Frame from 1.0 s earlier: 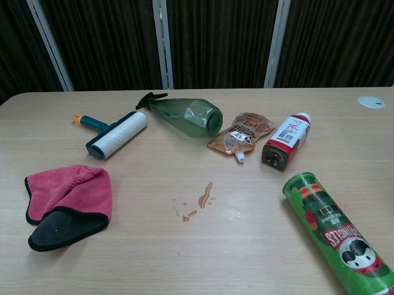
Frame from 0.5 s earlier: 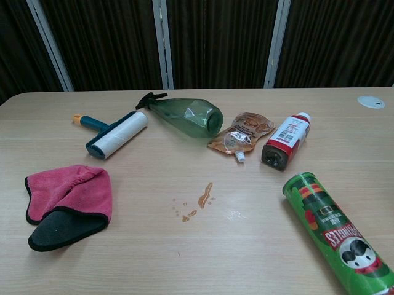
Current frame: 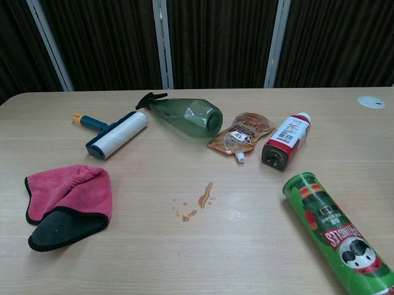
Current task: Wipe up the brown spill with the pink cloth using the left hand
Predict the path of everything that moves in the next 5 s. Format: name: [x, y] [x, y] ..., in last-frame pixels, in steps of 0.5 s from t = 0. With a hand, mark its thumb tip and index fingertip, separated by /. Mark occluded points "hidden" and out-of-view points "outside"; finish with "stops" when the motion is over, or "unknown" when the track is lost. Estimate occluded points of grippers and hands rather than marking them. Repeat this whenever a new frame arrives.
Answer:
pink cloth with black trim: [69, 205] [69, 205] [69, 205] [68, 208] [106, 171] [181, 174] [217, 200] [201, 200] [173, 196] [187, 217] [141, 185]
left robot hand: outside [0, 194]/[38, 131] [58, 207]/[91, 155] [73, 211]/[86, 186] [108, 169]/[113, 146] [184, 171]/[188, 147] [218, 200]/[221, 176] [201, 203]/[204, 181] [174, 199]/[175, 177] [186, 220]/[190, 195] [145, 187]/[147, 164]

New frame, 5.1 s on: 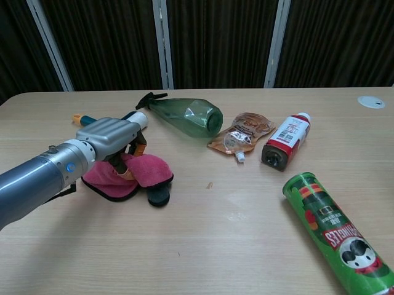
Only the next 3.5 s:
pink cloth with black trim: [129, 177] [179, 184] [216, 192] [182, 176] [141, 134] [104, 120] [82, 170] [98, 190]
left robot hand: [135, 178]/[137, 157] [182, 185]/[183, 163] [217, 194]/[219, 171] [184, 179]/[187, 157] [146, 133]/[145, 109] [107, 120]/[104, 93] [66, 157]/[76, 114] [57, 156]/[80, 88]

